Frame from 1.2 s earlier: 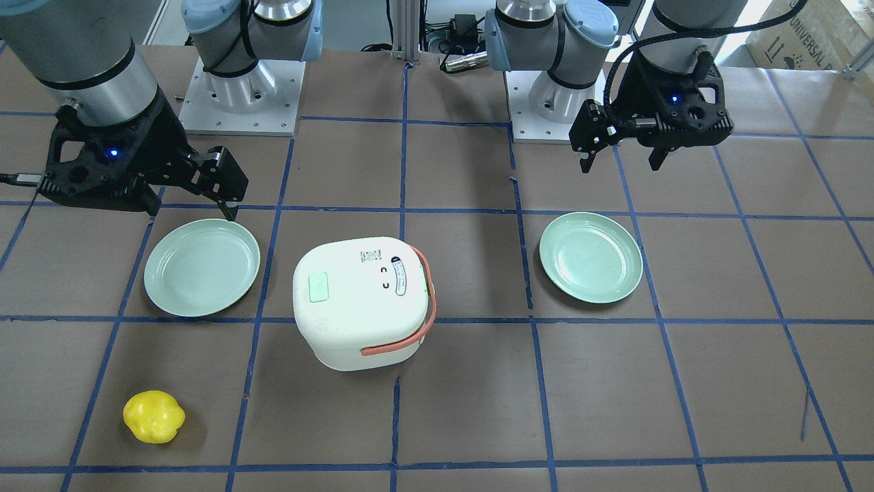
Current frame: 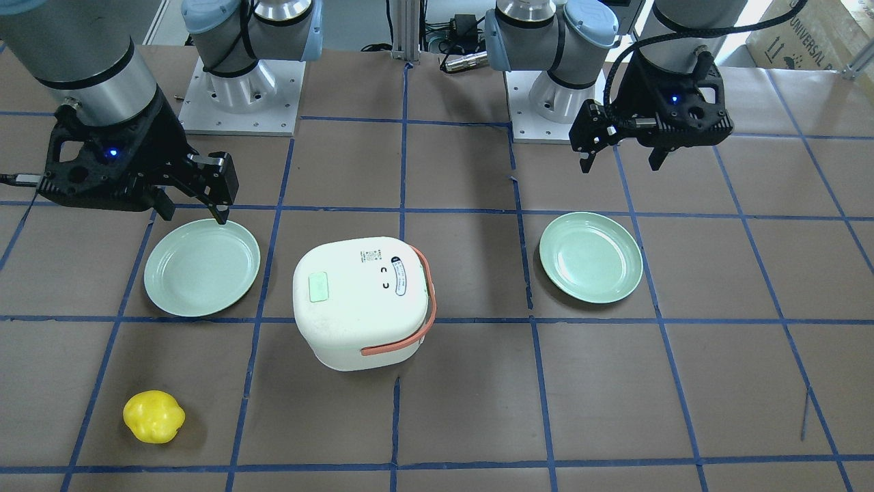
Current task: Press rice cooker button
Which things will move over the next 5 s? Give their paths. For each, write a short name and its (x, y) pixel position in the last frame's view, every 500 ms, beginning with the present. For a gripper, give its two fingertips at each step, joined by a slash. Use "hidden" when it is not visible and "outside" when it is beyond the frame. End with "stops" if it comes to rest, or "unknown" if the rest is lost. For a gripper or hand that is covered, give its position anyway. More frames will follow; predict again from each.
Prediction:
robot's right gripper: (226, 217)/(165, 212) (210, 221)/(209, 221) (260, 230)/(260, 230) (286, 246)/(286, 246) (305, 264)/(305, 264) (311, 268)/(311, 268) (316, 267)/(316, 267) (316, 268)/(316, 268) (317, 272)/(317, 272) (318, 278)/(318, 278) (318, 279)/(318, 280)

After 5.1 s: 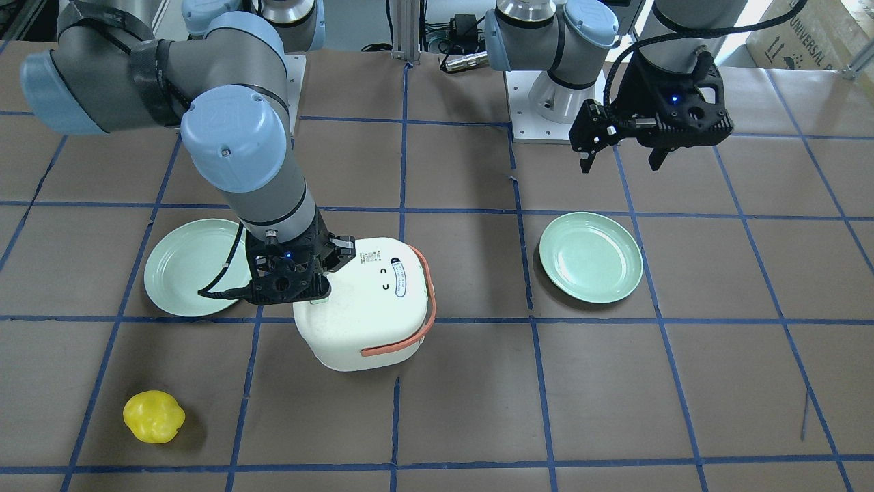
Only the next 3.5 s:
robot's right gripper: (318, 279)/(318, 280) (315, 267)/(315, 267) (318, 231)/(292, 233) (289, 208)/(217, 210) (226, 207)/(150, 203) (228, 217)/(157, 211) (231, 211)/(162, 204) (236, 197)/(168, 191)

